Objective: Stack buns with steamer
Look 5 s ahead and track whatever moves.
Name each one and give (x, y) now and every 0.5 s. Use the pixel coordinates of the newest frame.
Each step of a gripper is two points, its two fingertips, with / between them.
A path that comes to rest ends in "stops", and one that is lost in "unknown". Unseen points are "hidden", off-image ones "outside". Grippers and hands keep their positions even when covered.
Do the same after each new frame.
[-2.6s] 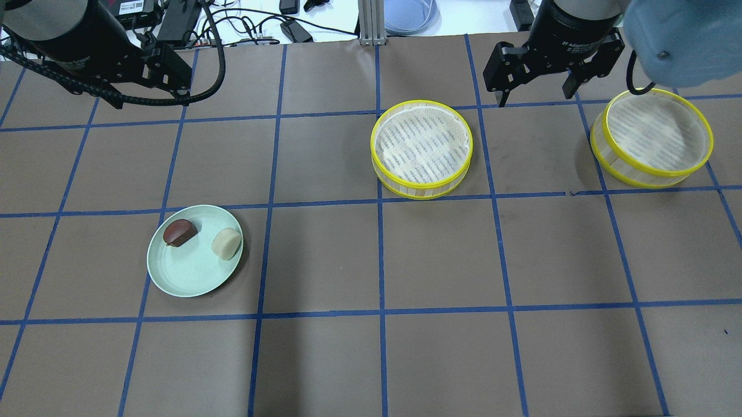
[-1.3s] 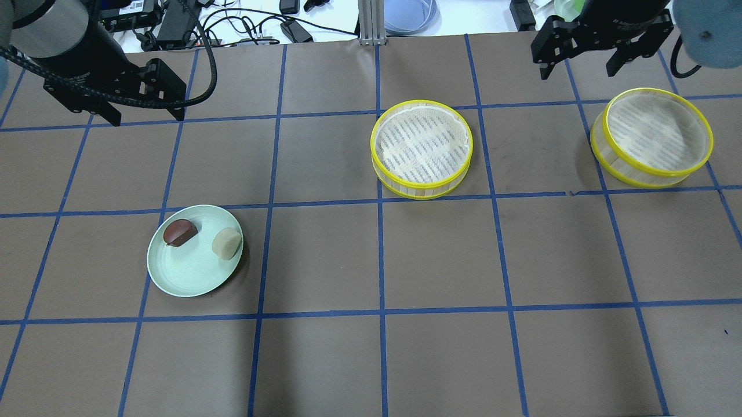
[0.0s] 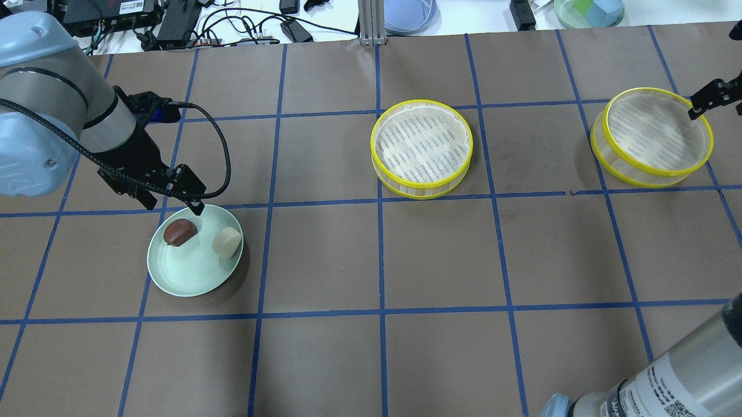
white bun: (227, 243) (227, 243) (227, 244) (226, 244) (217, 216) (235, 174) (299, 140) (360, 114) (395, 134) (397, 142) (399, 144)
yellow-rimmed steamer basket: (652, 138) (652, 138) (652, 138) (654, 141) (664, 148) (663, 139) (656, 126) (647, 113) (619, 102) (602, 102) (568, 99)
robot's left gripper: (156, 208)/(200, 212) (183, 229)/(218, 235) (199, 233)/(230, 240) (216, 240)/(238, 245) (217, 222)/(223, 223) (210, 168)/(215, 168) (282, 121)/(285, 119) (359, 108)/(362, 106) (393, 131)/(395, 129) (396, 143)/(407, 135) (384, 142)/(416, 116)
robot's right gripper: (694, 115)/(738, 111) (695, 124)/(734, 119) (693, 136)/(722, 132) (699, 141)/(716, 138) (707, 140)/(711, 140) (717, 134)/(721, 133) (717, 127)/(722, 127) (697, 111)/(701, 110) (671, 98)/(676, 98) (652, 99)/(657, 98) (646, 93)/(651, 93)

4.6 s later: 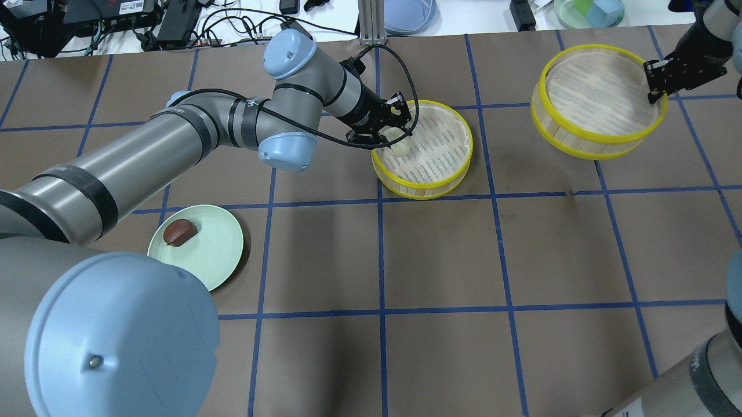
brown bun: (180, 233) (180, 233) (180, 233) (180, 233) (180, 233) (180, 233) (179, 233) (179, 232) (179, 229) (181, 189) (199, 148)
yellow-rimmed steamer basket: (599, 102) (562, 99) (525, 95) (490, 94) (464, 107) (438, 120) (420, 128) (420, 125) (421, 127) stops
robot's left gripper: (395, 144)/(409, 133) (385, 140)/(416, 114) (362, 123)/(395, 97) (249, 122)/(288, 108) (171, 172)/(214, 166) (156, 212)/(194, 215) (157, 223)/(192, 231) (165, 230)/(193, 236) (174, 227)/(182, 229) (168, 186)/(174, 187) (189, 153)/(194, 153)
robot's right gripper: (652, 99)/(657, 99) (644, 93)/(649, 93) (609, 94)/(614, 95) (535, 100)/(540, 100) (490, 123)/(495, 124) (471, 145)/(476, 146) (470, 137)/(474, 138) (470, 136)/(474, 137) (471, 138)/(475, 139) stops

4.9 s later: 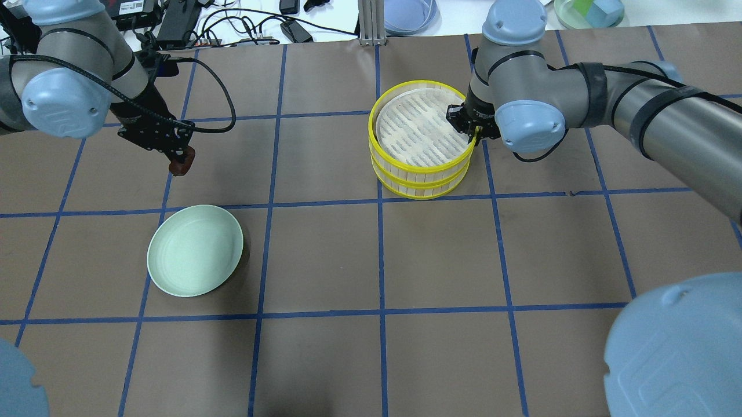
brown bun: (182, 161) (243, 114) (313, 97) (364, 101) (396, 112) (419, 119) (431, 116) stops
robot's left gripper: (178, 161)/(183, 161) (234, 118)/(238, 116) (311, 91)/(315, 88) (367, 103)/(370, 100) (389, 107)/(392, 103) (382, 121)/(402, 88) (328, 111)/(359, 78) (231, 116)/(274, 98) (147, 127)/(201, 121) (123, 139)/(184, 133) (124, 141)/(184, 134)
robot's right gripper: (472, 141)/(476, 142) (472, 144)/(476, 144) (463, 132)/(491, 138) (468, 125)/(518, 132) (486, 126)/(545, 129) (502, 107)/(566, 103) (499, 109)/(563, 103) (498, 119)/(561, 110) (503, 120)/(564, 105) (498, 116)/(559, 101) (492, 120)/(553, 108)

